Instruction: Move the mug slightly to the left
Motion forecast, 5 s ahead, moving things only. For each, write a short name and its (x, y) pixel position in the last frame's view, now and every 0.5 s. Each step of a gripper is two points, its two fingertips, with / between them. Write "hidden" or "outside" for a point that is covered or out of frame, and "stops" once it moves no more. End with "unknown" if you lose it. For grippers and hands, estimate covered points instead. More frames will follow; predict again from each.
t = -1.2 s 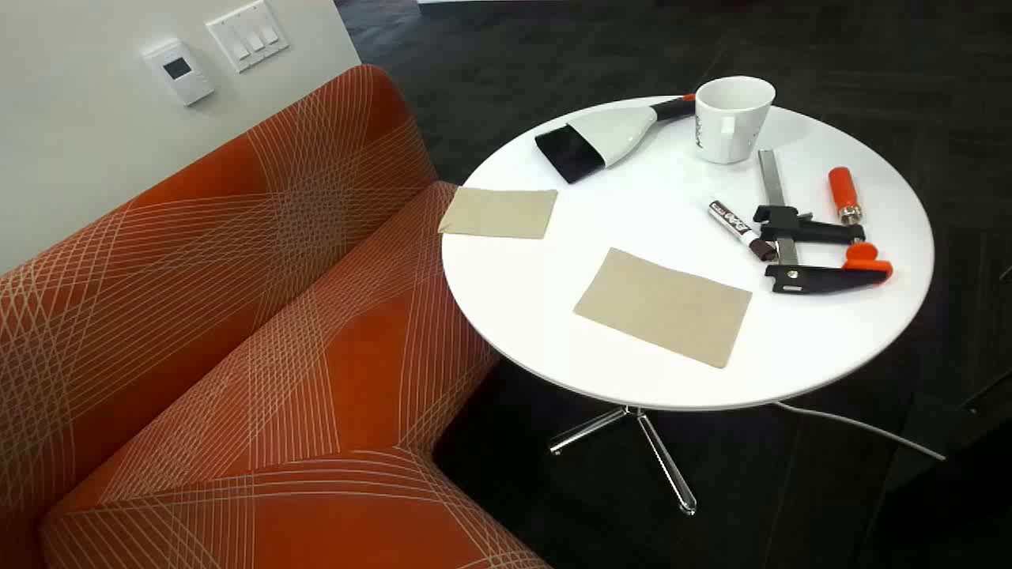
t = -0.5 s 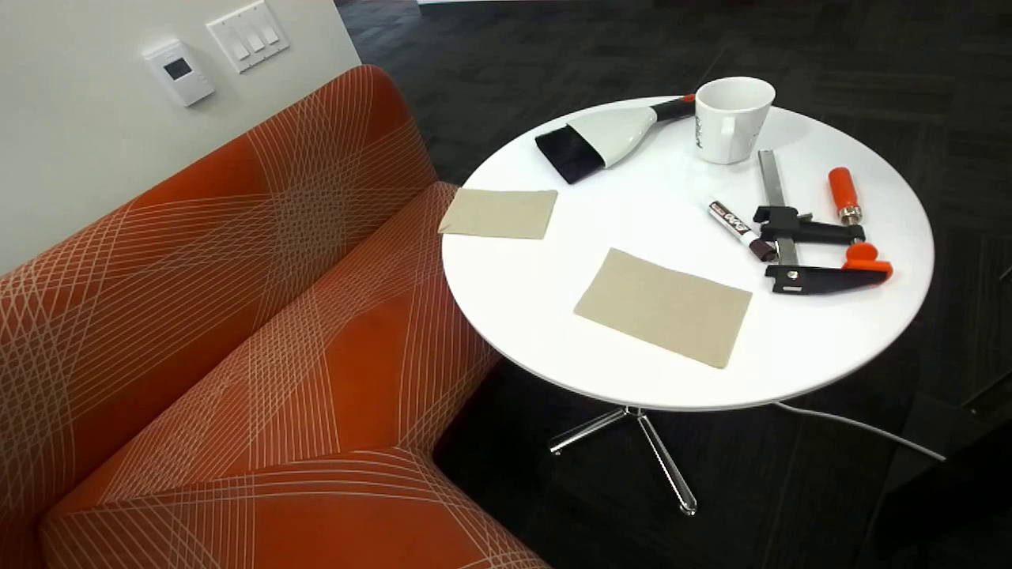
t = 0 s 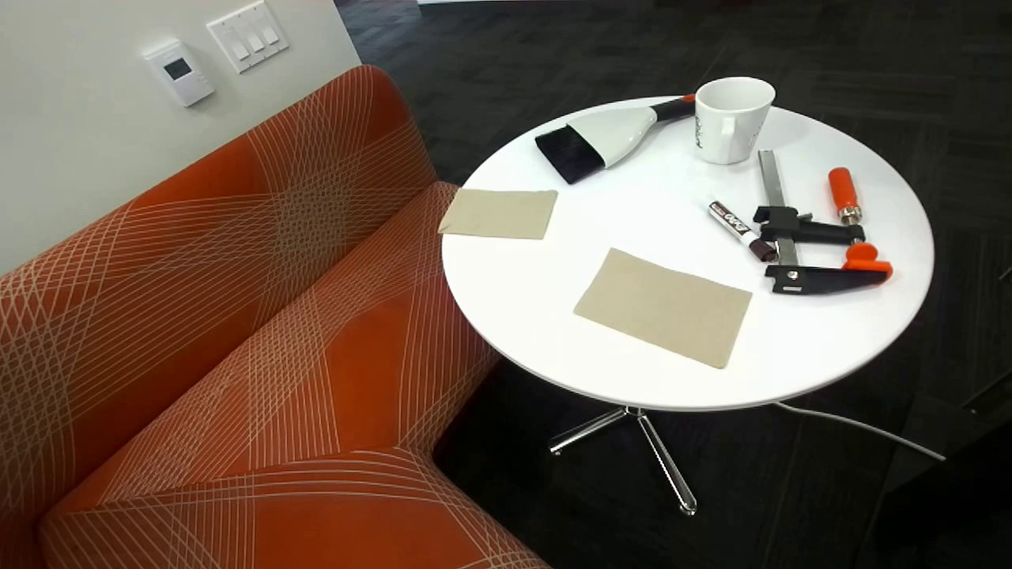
gripper: outside outside outside outside outside outside/(718, 17) (751, 50)/(694, 73) (742, 79)/(686, 102) (733, 98)/(680, 120) (717, 116)/(677, 133) (703, 129)/(695, 133)

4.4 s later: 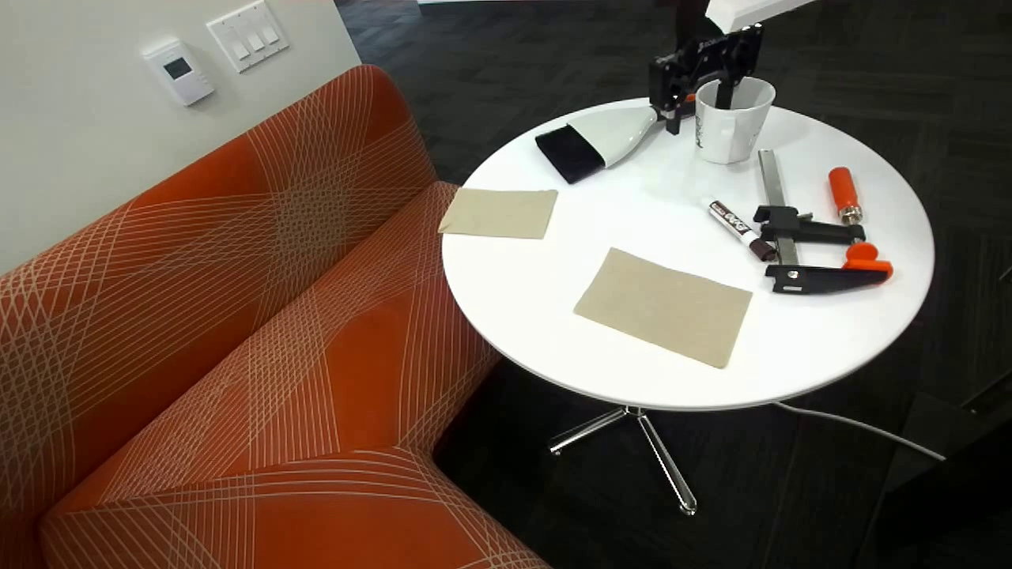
white mug: (732, 120) (728, 121) (723, 121) (717, 122) (688, 133) (658, 144) (632, 156) (618, 173) (606, 188) stops
gripper: (722, 111)/(675, 131) (705, 128)/(690, 135) (705, 130)/(698, 133) (693, 128)/(687, 131) (663, 122)/(657, 126) (634, 144)/(629, 149) (611, 173)/(607, 179) (599, 194)/(597, 200) (595, 206)/(593, 212) (596, 210)/(594, 218) (587, 178)/(576, 217)

